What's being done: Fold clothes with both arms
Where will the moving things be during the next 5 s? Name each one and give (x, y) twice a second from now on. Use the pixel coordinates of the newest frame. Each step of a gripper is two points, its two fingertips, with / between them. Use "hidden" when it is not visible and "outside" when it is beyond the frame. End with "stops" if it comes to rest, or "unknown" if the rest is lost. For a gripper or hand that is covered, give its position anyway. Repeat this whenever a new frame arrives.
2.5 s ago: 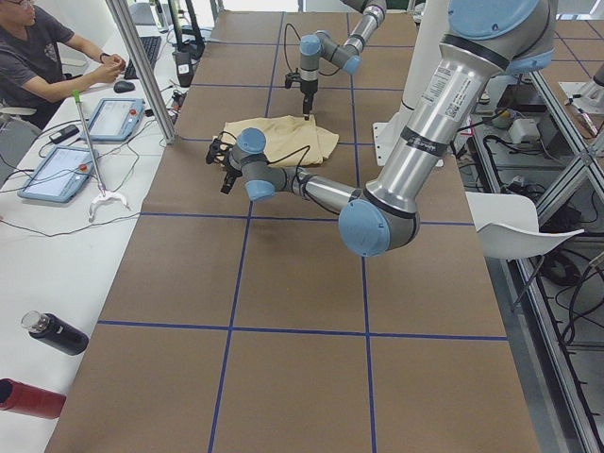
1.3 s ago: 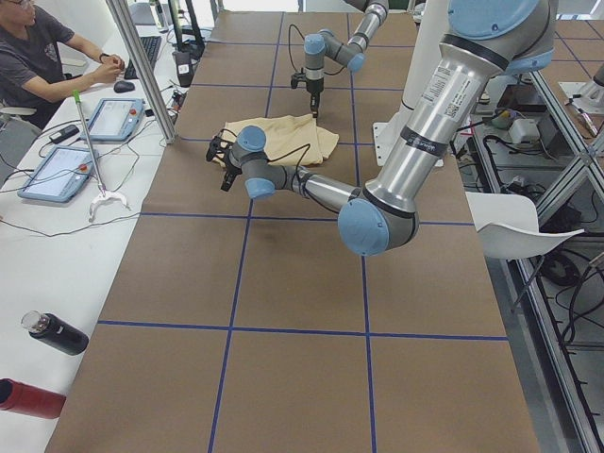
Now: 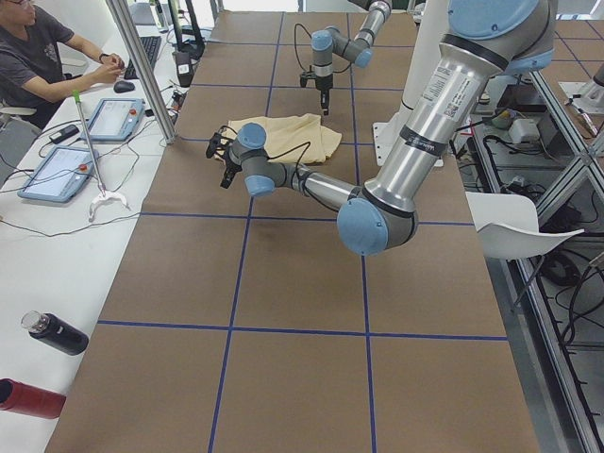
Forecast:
robot's left gripper: (224, 184)/(233, 164) (239, 171)/(246, 149) (284, 154)/(283, 131) (312, 160)/(308, 139) (322, 163)/(318, 145) stops
robot's right gripper: (326, 116)/(327, 116) (322, 114)/(323, 109) (314, 109)/(317, 101) (313, 108)/(317, 101) (312, 108)/(316, 101) (311, 107)/(316, 100) stops

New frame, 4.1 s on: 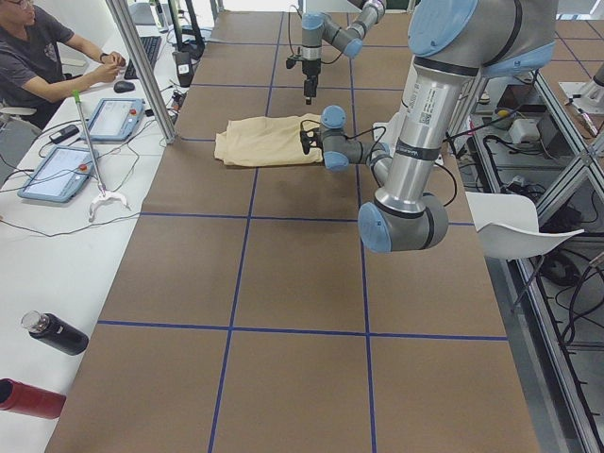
robot's right gripper: (309, 106)/(314, 99) (309, 105)/(313, 98) (308, 105)/(312, 98) (307, 104)/(312, 97) (306, 104)/(312, 97) (312, 114)/(319, 106) (312, 130)/(321, 120) (311, 134)/(320, 123) (314, 133)/(323, 123) stops

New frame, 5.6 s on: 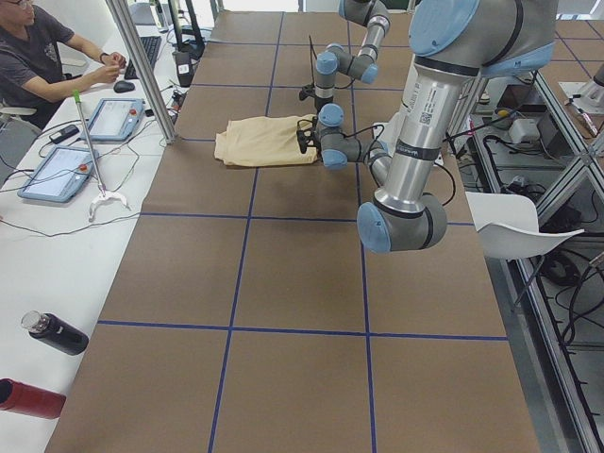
robot's left gripper: (318, 156)/(318, 156) (318, 156)/(318, 155) (319, 156)/(318, 155) (319, 155)/(319, 154) (331, 144)/(331, 144) (347, 139)/(347, 139) (332, 135)/(332, 135) (307, 133)/(307, 133) (284, 130)/(284, 129) (267, 140)/(267, 139) (262, 143)/(262, 142)
robot's right gripper: (318, 136)/(325, 128) (319, 134)/(323, 130) (319, 131)/(320, 131) (319, 130)/(320, 129) (330, 125)/(331, 124) (346, 122)/(347, 121) (332, 116)/(332, 116) (307, 108)/(308, 107) (280, 110)/(280, 110) (264, 111)/(265, 111) (256, 117)/(257, 116)

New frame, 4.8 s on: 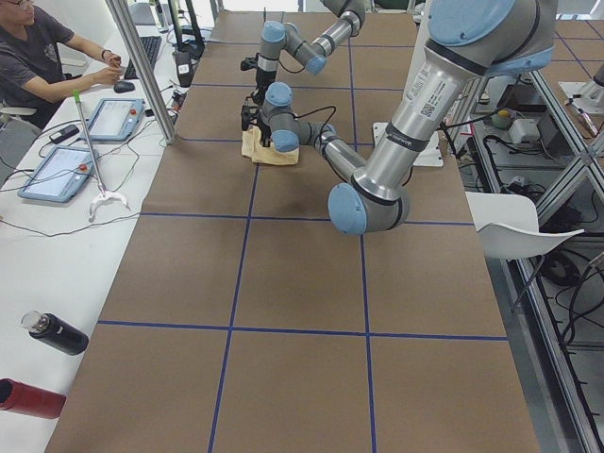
robot's left gripper: (263, 142)/(263, 142) (260, 143)/(260, 143) (258, 147)/(258, 146) (257, 151)/(258, 141) (250, 156)/(251, 136) (243, 167)/(244, 146) (228, 192)/(234, 170) (209, 236)/(220, 213) (199, 253)/(212, 230) (197, 259)/(210, 235) (208, 278)/(223, 254)
robot's right gripper: (259, 113)/(260, 113) (255, 119)/(256, 119) (256, 122)/(257, 121) (252, 123)/(259, 119) (241, 114)/(254, 108) (234, 100)/(245, 92) (241, 86)/(247, 75) (246, 61)/(250, 51) (247, 46)/(253, 37) (249, 43)/(254, 36) (260, 35)/(261, 26)

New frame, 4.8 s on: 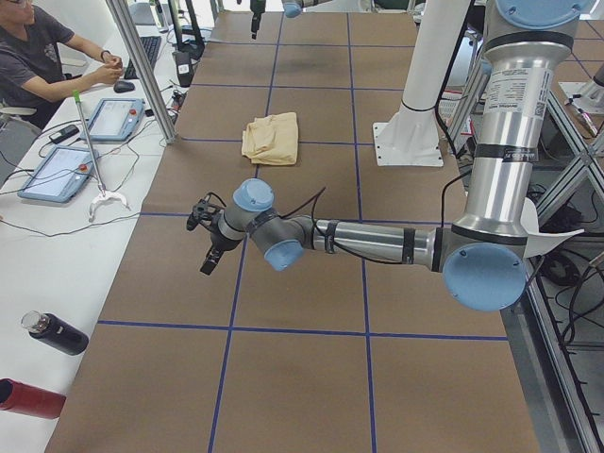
robot's left gripper: (203, 270)/(216, 246) (206, 288)/(224, 264) (206, 293)/(230, 271) (220, 303)/(243, 277) (249, 325)/(267, 295) (262, 342)/(276, 308) (267, 344)/(279, 310) (265, 342)/(277, 308) (263, 340)/(274, 305) stops
robot's right gripper: (255, 40)/(258, 32) (265, 24)/(264, 14) (272, 8)/outside (290, 1)/outside (309, 9)/(307, 2) (310, 12)/(309, 6) (308, 13)/(308, 7) (303, 13)/(304, 7) stops

